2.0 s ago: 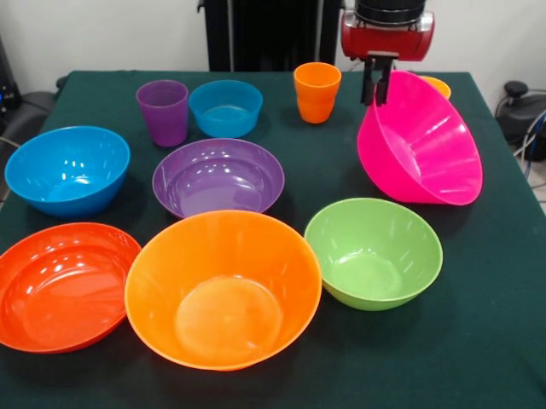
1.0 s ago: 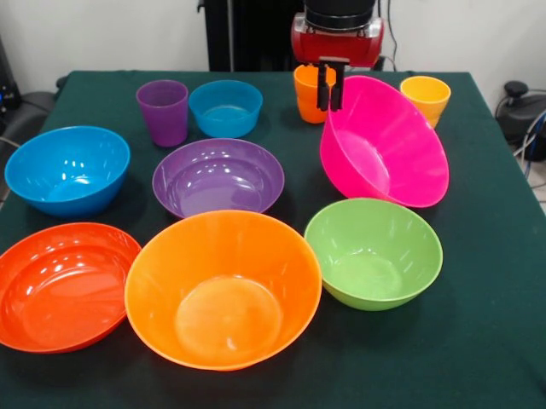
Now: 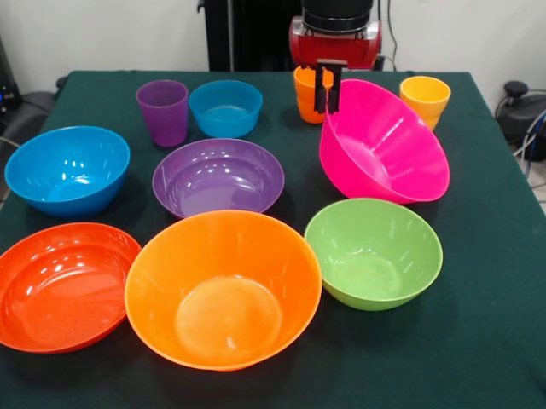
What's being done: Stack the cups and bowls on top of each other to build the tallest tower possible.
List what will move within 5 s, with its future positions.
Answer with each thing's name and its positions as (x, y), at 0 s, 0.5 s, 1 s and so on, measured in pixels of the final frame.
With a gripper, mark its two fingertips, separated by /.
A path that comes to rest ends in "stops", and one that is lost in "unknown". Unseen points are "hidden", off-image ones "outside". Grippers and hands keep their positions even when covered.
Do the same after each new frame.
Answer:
pink bowl: (383, 143) (389, 146) (394, 149) (396, 151) (396, 152) (395, 152) (391, 153) (383, 153) (379, 154) (373, 156) (368, 157)
gripper: (329, 113)/(329, 113) (327, 121)/(327, 121) (328, 130)/(328, 130) (328, 135)/(328, 135) (327, 136)/(327, 136) (327, 137)/(327, 137) (321, 141)/(321, 141) (312, 143)/(312, 143) (311, 144)/(311, 144) (307, 143)/(307, 143) (301, 144)/(301, 144)

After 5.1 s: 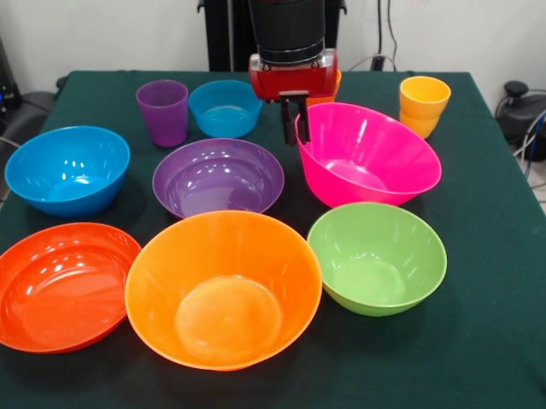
pink bowl: (367, 158) (365, 158) (365, 158) (365, 158) (365, 158) (364, 158) (356, 160) stops
gripper: (300, 144)/(300, 144) (299, 144)/(299, 144) (299, 144)/(299, 144) (299, 145)/(299, 145) (299, 145)/(299, 145) (299, 145)/(299, 145) (312, 144)/(282, 146) (307, 145)/(276, 147) (312, 145)/(281, 147) (314, 142)/(283, 144) (313, 98)/(281, 98)

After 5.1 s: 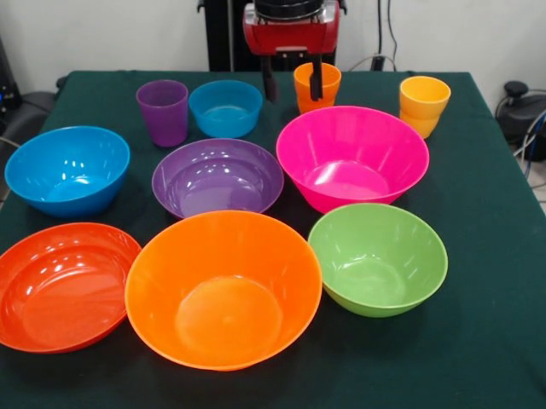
gripper: (314, 102)/(281, 102) (323, 112)/(288, 112) (358, 166)/(322, 167) (364, 190)/(329, 191) (364, 193)/(329, 194) (374, 213)/(339, 214) (367, 240)/(331, 240) (360, 247)/(325, 247) (363, 249)/(328, 249) (362, 235)/(328, 235) (349, 180)/(311, 178)

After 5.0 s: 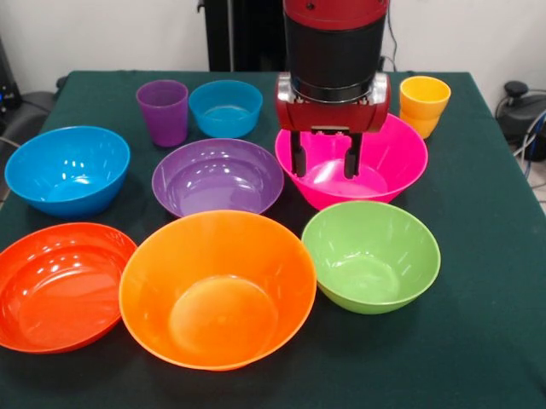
green bowl: (371, 256) (371, 256) (371, 256) (371, 256) (371, 256) (371, 256) (371, 256) (371, 256) (374, 256) (383, 256) (385, 257)
gripper: (349, 180)/(311, 178) (344, 190)/(306, 188) (346, 216)/(308, 214) (344, 233)/(307, 230) (342, 239)/(306, 237) (335, 233)/(298, 230) (327, 246)/(289, 242) (337, 277)/(297, 274) (350, 287)/(312, 284) (351, 295)/(314, 292) (351, 296)/(314, 294)

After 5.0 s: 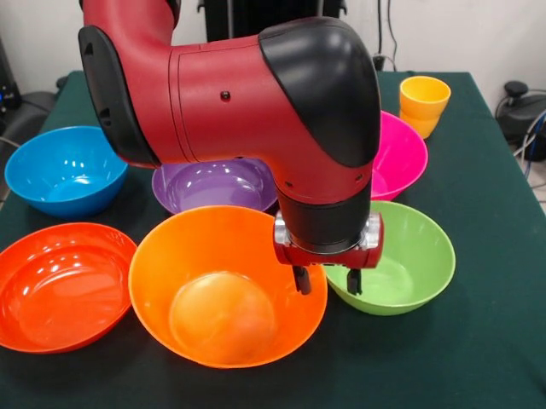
large orange bowl: (228, 286) (234, 280) (232, 282) (231, 283) (240, 280) (269, 282) (273, 265) (269, 249) (266, 166) (277, 100) (300, 78)
green bowl: (385, 257) (399, 327) (397, 328) (397, 328) (399, 329) (418, 334) (422, 335) stops
gripper: (351, 296)/(314, 294) (334, 297)/(324, 297) (329, 305)/(320, 304) (329, 305)/(320, 305) (336, 293)/(328, 293) (350, 249)/(350, 249) (350, 222)/(350, 222) (344, 211)/(344, 211) (339, 121)/(339, 121) (359, 22)/(359, 22) outside

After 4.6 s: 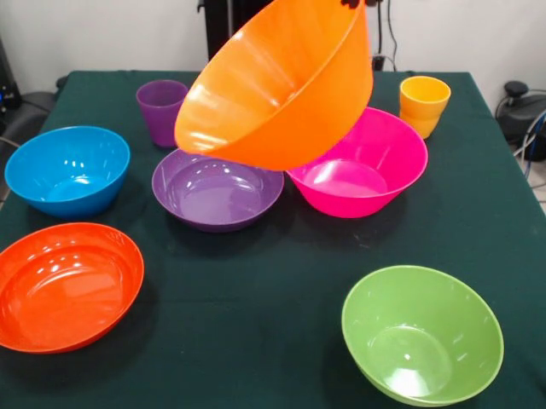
large orange bowl: (280, 88) (305, 75) (315, 71) (317, 76) (322, 84) (322, 77) (318, 73) (315, 74) (309, 74) (297, 77) (289, 81)
gripper: (365, 8)/(365, 8) outside (394, 8)/(394, 8) (388, 17)/(388, 17) (392, 30)/(392, 30) (389, 23)/(389, 23) (382, 19)/(382, 19) (378, 22)/(378, 22) (372, 24)/(372, 24) (355, 30)/(355, 30) (352, 41)/(352, 41)

